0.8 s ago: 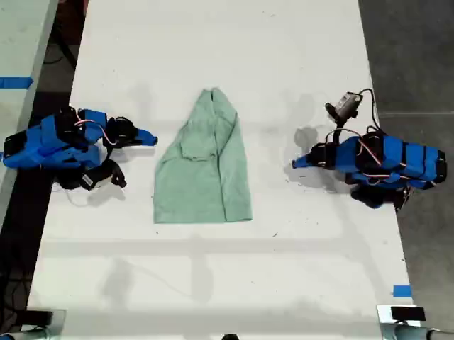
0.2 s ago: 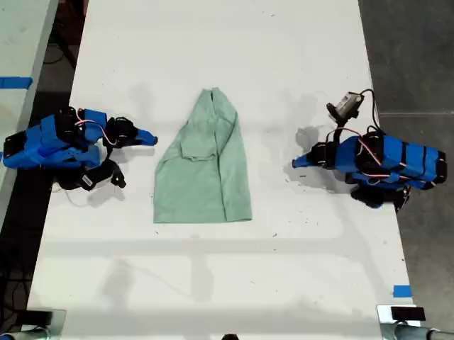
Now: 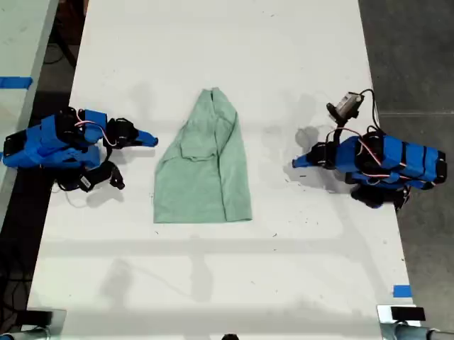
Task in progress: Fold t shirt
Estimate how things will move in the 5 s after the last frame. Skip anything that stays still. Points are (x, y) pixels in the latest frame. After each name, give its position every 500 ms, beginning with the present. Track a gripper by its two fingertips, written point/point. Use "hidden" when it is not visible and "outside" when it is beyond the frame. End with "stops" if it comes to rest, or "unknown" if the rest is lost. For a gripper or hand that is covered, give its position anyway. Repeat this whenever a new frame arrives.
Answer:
green t-shirt: (205, 166) (205, 166) (205, 166) (203, 166) (203, 166) (208, 164) (213, 162) (217, 160) (214, 158) stops
robot's left gripper: (156, 144)/(156, 144) (150, 165)/(150, 165) (149, 190)/(159, 189) (160, 185)/(161, 185) (168, 181)/(168, 181) (204, 184)/(204, 184) (217, 176)/(217, 176) (215, 173)/(227, 174) (219, 161)/(231, 162) (175, 136)/(176, 136) (161, 148)/(161, 148)

